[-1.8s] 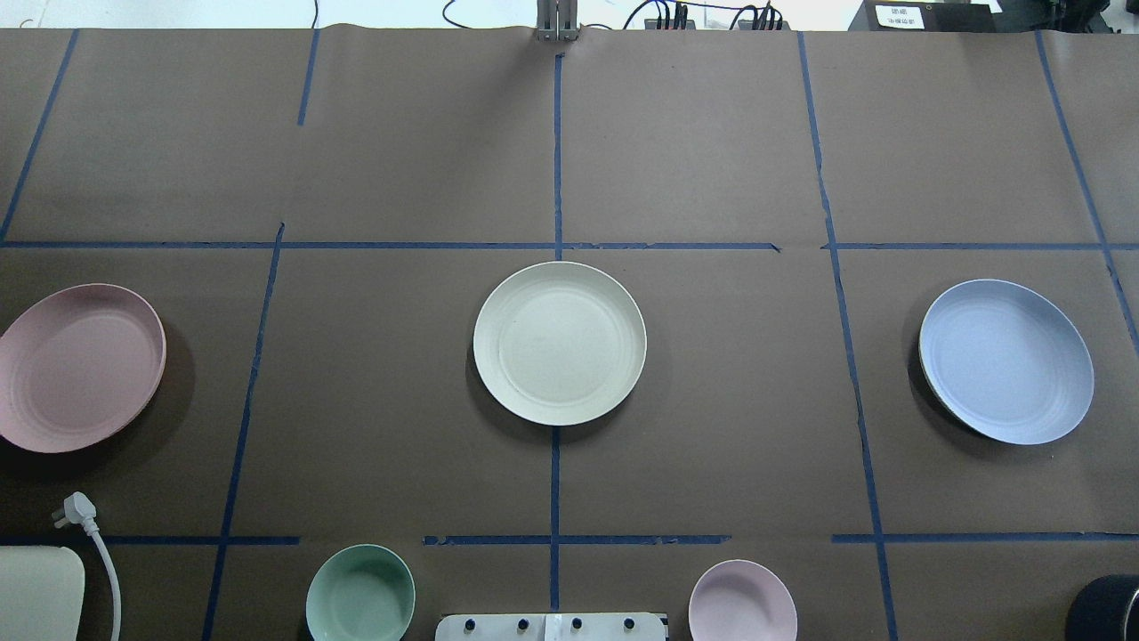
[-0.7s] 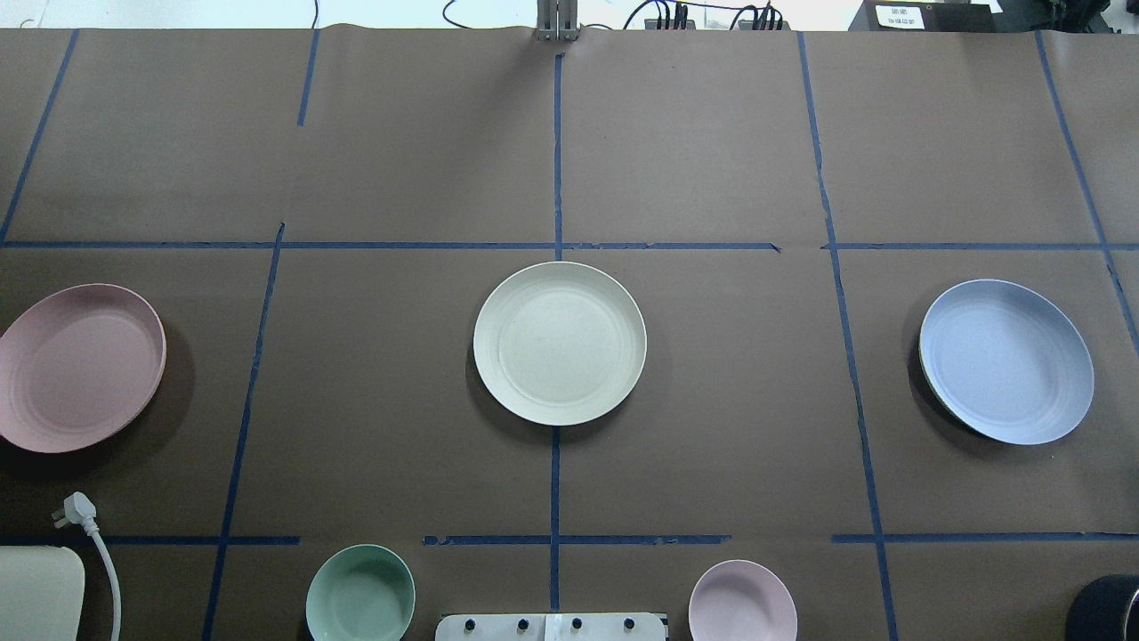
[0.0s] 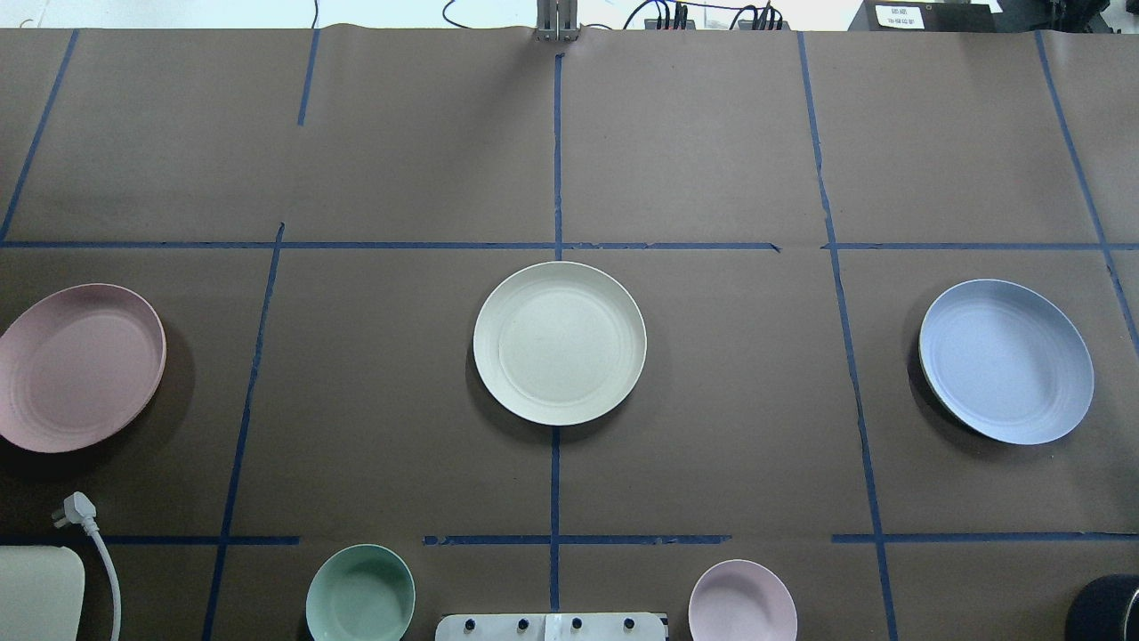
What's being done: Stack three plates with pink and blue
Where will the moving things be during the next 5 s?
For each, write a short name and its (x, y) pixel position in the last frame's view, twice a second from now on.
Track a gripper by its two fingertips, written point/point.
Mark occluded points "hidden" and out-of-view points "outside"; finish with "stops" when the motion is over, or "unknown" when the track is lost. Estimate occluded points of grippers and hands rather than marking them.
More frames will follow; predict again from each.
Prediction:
pink plate: (77, 367) (77, 367) (77, 367) (86, 362) (121, 354) (246, 298) (428, 299) (482, 311) (518, 324) (554, 338) (561, 340)
robot's left gripper: outside outside/(29, 342) outside/(31, 352) (13, 355)/(16, 355) (39, 352)/(43, 352) (163, 306)/(165, 305) (348, 312)/(350, 311) (438, 336)/(441, 335) (469, 358)/(474, 357) (413, 350)/(464, 341) (190, 302)/(253, 315)

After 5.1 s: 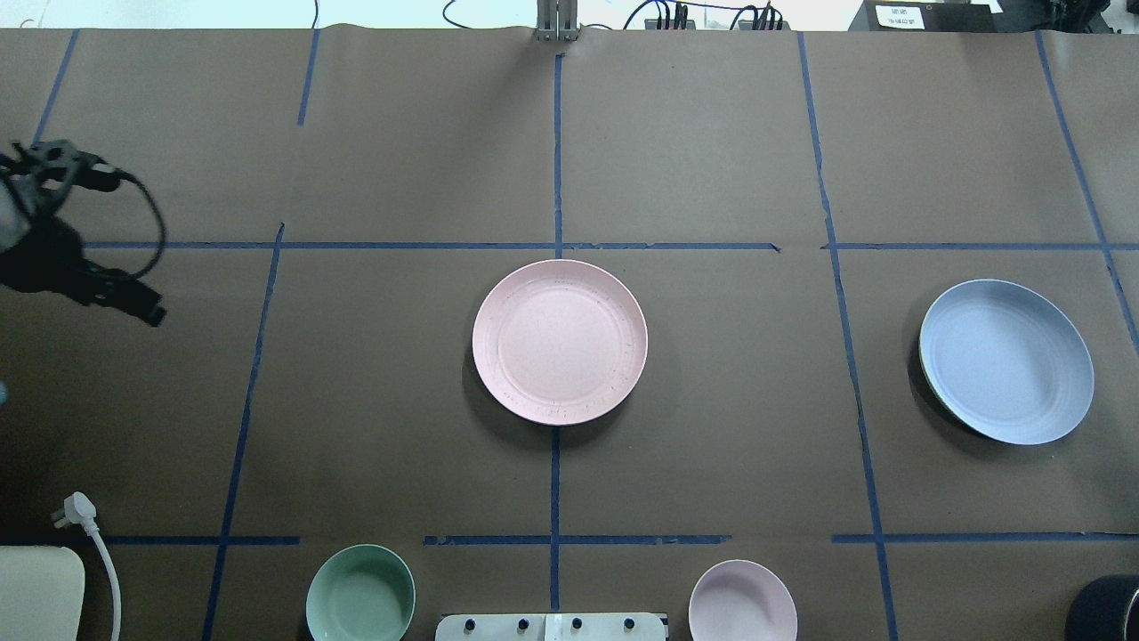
blue plate: (1006, 361) (1006, 361) (1006, 361) (1006, 361) (1006, 361) (1002, 360) (945, 328) (838, 320) (709, 336) (580, 353) (559, 347)
robot's left gripper: (89, 298)/(154, 318) outside outside stops
robot's right gripper: outside outside outside (1056, 336)/(1110, 338) (1048, 350)/(1088, 352) (1061, 354)/(1066, 354) (1023, 339)/(1025, 339) (866, 276)/(869, 277) (692, 340)/(695, 341) (640, 369)/(644, 370) (650, 349)/(653, 350)

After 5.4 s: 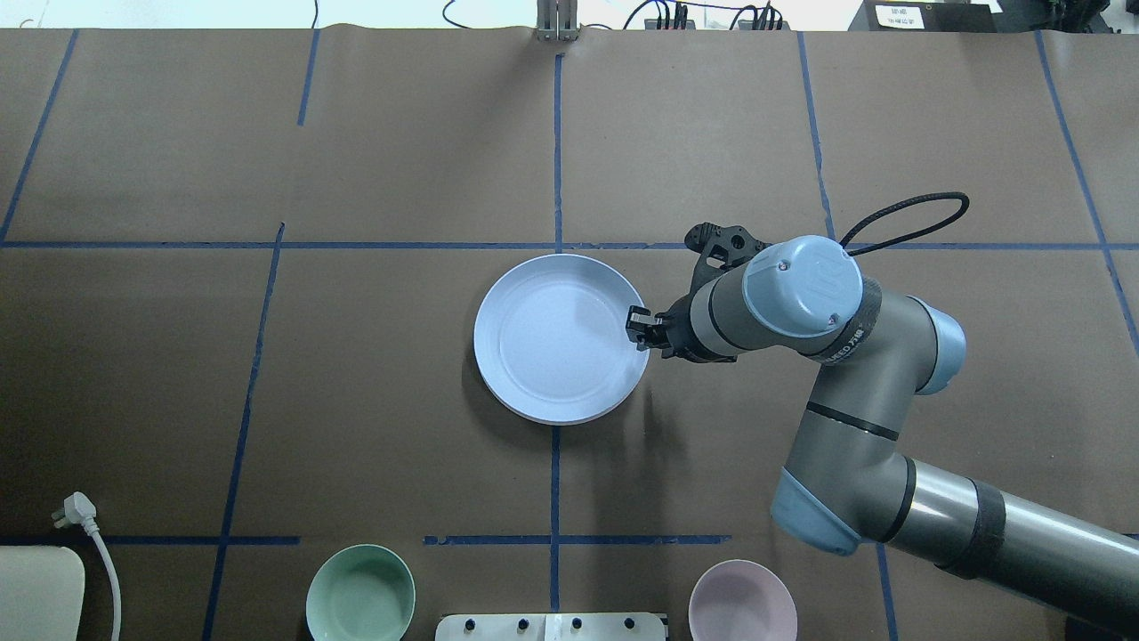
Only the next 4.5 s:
robot's right gripper: (644, 343)/(659, 347) (667, 301)/(729, 313) (880, 223)/(946, 213) outside outside outside stops

